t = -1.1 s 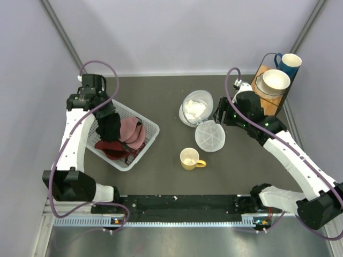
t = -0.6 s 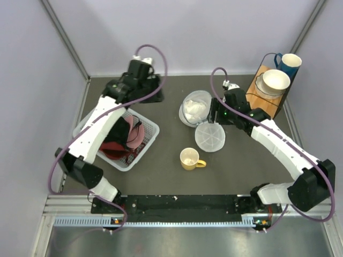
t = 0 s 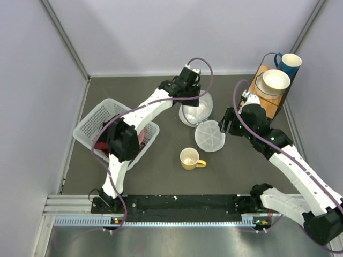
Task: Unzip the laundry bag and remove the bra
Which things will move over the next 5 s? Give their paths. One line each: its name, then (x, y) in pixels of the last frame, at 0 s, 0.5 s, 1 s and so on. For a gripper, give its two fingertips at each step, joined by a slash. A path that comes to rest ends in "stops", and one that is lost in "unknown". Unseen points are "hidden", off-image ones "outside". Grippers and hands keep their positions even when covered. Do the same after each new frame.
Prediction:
white mesh laundry bag: (202, 120) (202, 122) (203, 124) (200, 116) (200, 119) (201, 121) (200, 120) (193, 114) (190, 112) (192, 119) (197, 122)
white bra: (195, 109) (195, 111) (196, 112) (196, 109) (199, 116) (200, 118) (200, 115) (196, 103) (201, 98) (204, 104) (198, 105)
robot's left gripper: (194, 104)/(198, 105) (189, 114)/(198, 116) (194, 115)/(194, 115) (199, 103)/(199, 103) (200, 116)/(200, 116) (201, 109)/(201, 109) (204, 116)/(204, 116) (190, 93)/(190, 93) (193, 80)/(193, 80) (202, 95)/(202, 95) (193, 104)/(193, 104)
robot's right gripper: (220, 123)/(233, 125) (219, 125)/(233, 127) (219, 125)/(232, 127) (218, 121)/(231, 123) (216, 121)/(232, 124) (217, 117)/(219, 117) (217, 113)/(217, 113) (214, 113)/(214, 113) (209, 112)/(209, 112) (207, 112)/(208, 112) (212, 110)/(212, 110)

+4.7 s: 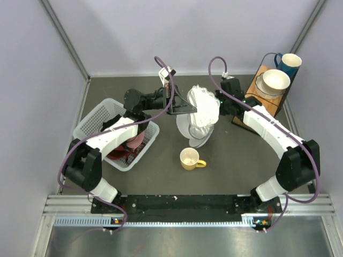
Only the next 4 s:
white mesh laundry bag: (195, 124) (198, 120) (197, 122) (200, 117) (209, 118) (214, 117) (220, 122) (224, 127) (224, 127)
white bra: (203, 109) (194, 102) (177, 92) (128, 96) (118, 119) (115, 126) stops
robot's left gripper: (197, 109)/(197, 109) (190, 88)/(190, 88) (165, 72)/(165, 72) (118, 80)/(118, 80) (105, 113)/(105, 113) (102, 135)/(111, 123) (90, 110)/(101, 96) (106, 105)/(121, 96) (119, 113)/(134, 110)
robot's right gripper: (211, 110)/(212, 110) (212, 113)/(213, 113) (213, 114)/(213, 115) (214, 109)/(215, 109) (218, 107)/(218, 107) (221, 106)/(222, 106) (227, 111)/(231, 112) (221, 113)/(242, 113) (224, 114)/(246, 114)

